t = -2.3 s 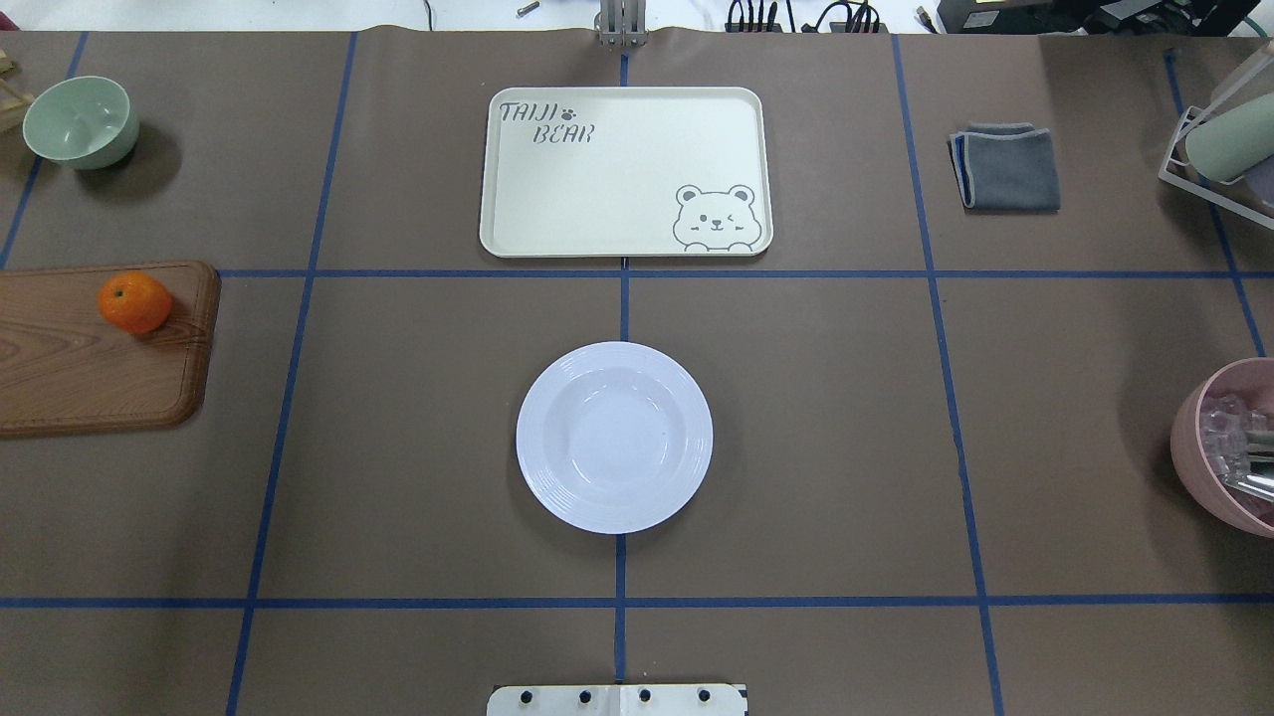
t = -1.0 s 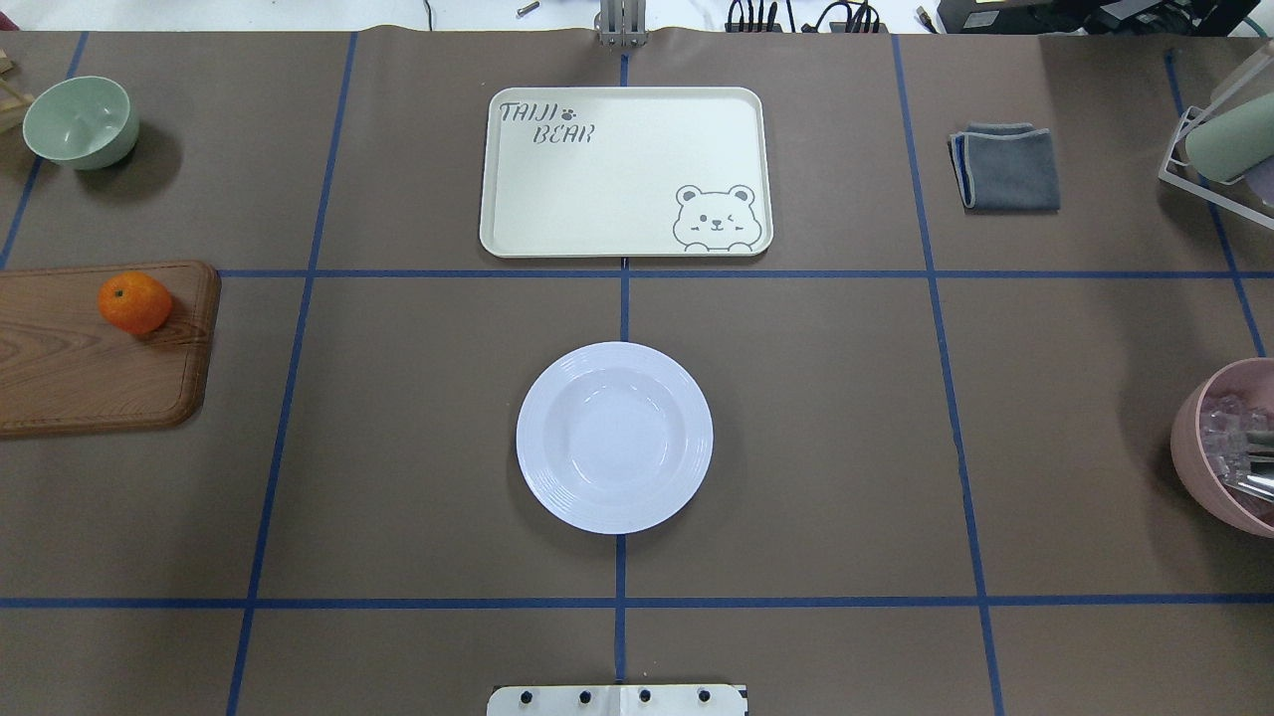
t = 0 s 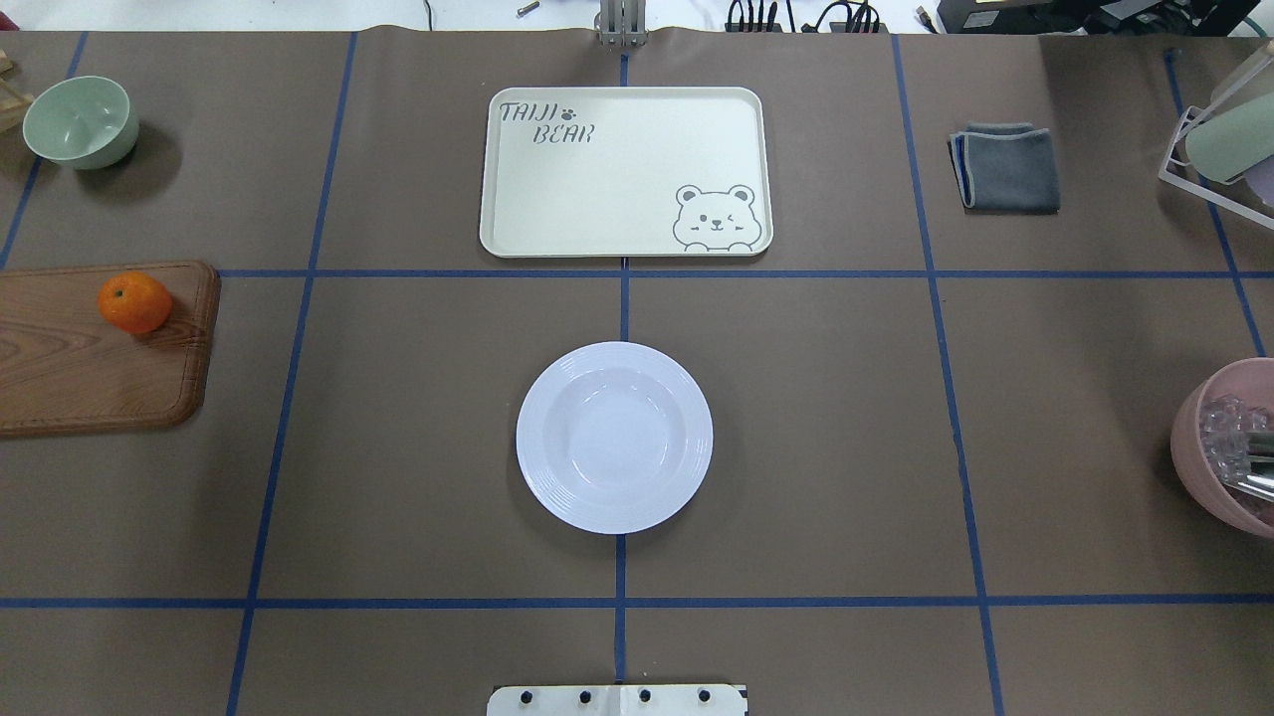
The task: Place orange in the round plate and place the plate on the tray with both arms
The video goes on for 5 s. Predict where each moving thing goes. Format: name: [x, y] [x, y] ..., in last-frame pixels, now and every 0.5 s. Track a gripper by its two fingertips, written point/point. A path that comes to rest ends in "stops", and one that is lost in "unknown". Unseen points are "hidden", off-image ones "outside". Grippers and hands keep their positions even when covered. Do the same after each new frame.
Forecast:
orange: [133, 302] [133, 302] [133, 302] [148, 293] [181, 273] [214, 253] [311, 261] [489, 343] [579, 410] [610, 431] [614, 430]
left gripper: outside [84, 259]/[68, 266] [124, 273]/[90, 278] [177, 280]/[125, 281] [211, 266]/[155, 264] [245, 252]/[186, 247] [343, 262]/[279, 258] [522, 340]/[456, 341] [612, 407]/[546, 408] [631, 404]/[557, 405] [612, 357]/[526, 359]
right gripper: outside [1147, 229]/[1149, 245] [1095, 251]/[1097, 267] [1079, 255]/[1080, 271] [1065, 252]/[1066, 269] [1052, 249]/[1052, 266] [1017, 242]/[1016, 259] [961, 237]/[958, 253] [942, 240]/[938, 256] [931, 241]/[927, 257] [919, 237]/[914, 253]

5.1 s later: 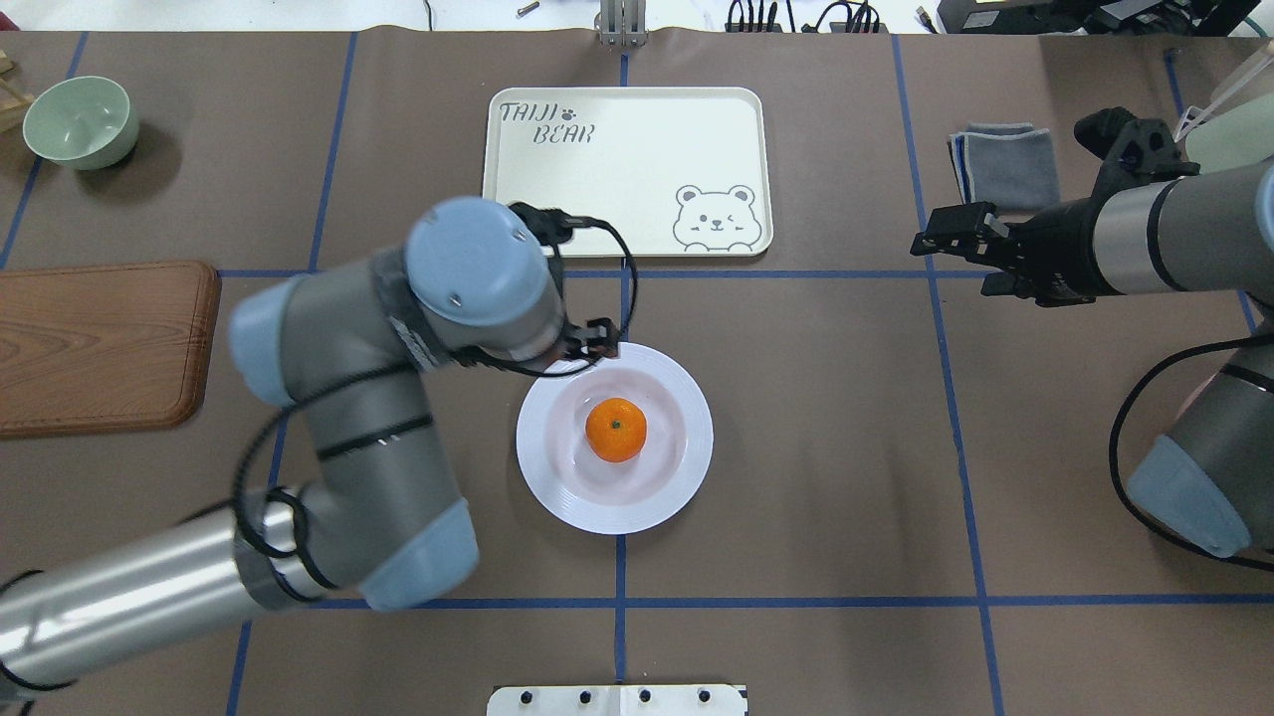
orange: [615, 430] [615, 430] [615, 430] [615, 430] [615, 430] [615, 430] [614, 429] [604, 420] [595, 392] [591, 345] [600, 243]
white round plate: [613, 438] [613, 438] [613, 438] [613, 438] [613, 438] [613, 438] [612, 437] [600, 426] [598, 407] [597, 367] [603, 266]
left gripper: [609, 350]/[522, 352] [358, 246]/[291, 230] [105, 205]/[56, 185] outside outside outside outside outside outside outside outside
right gripper: [918, 237]/[912, 253] [842, 253]/[837, 268] [754, 321]/[752, 332] [731, 376]/[728, 388] [707, 430]/[703, 444] [675, 478]/[671, 492] [662, 471]/[660, 487] [657, 471]/[653, 483] [657, 443]/[654, 454] [661, 399]/[659, 409] [664, 300]/[663, 310]

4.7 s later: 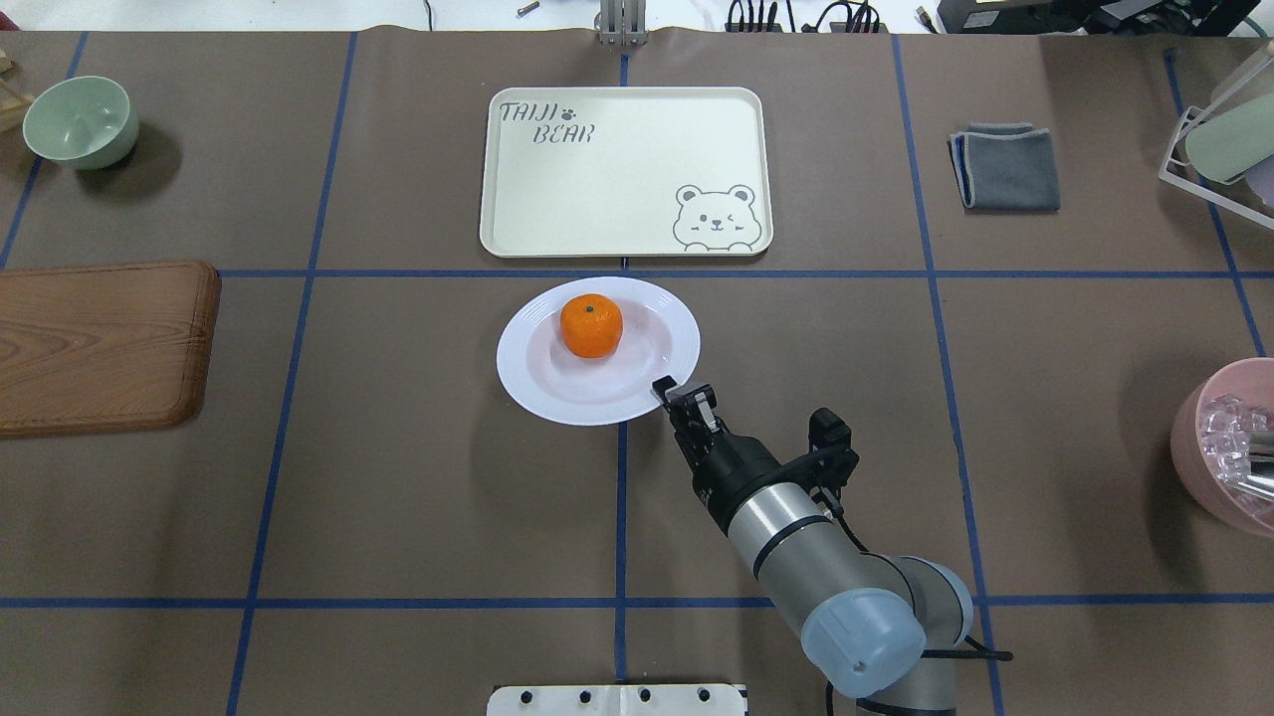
orange: [591, 326] [604, 206] [613, 138] [620, 121] [621, 124] stops
white round plate: [597, 350] [606, 228] [614, 157] [617, 137] [615, 144] stops
right gripper: [663, 382]/[661, 392] [665, 264]/[664, 274] [656, 188]/[656, 199] [646, 160]/[646, 172] [627, 175]/[629, 186] [625, 205]/[622, 216] [685, 183]/[681, 197] outside outside outside outside

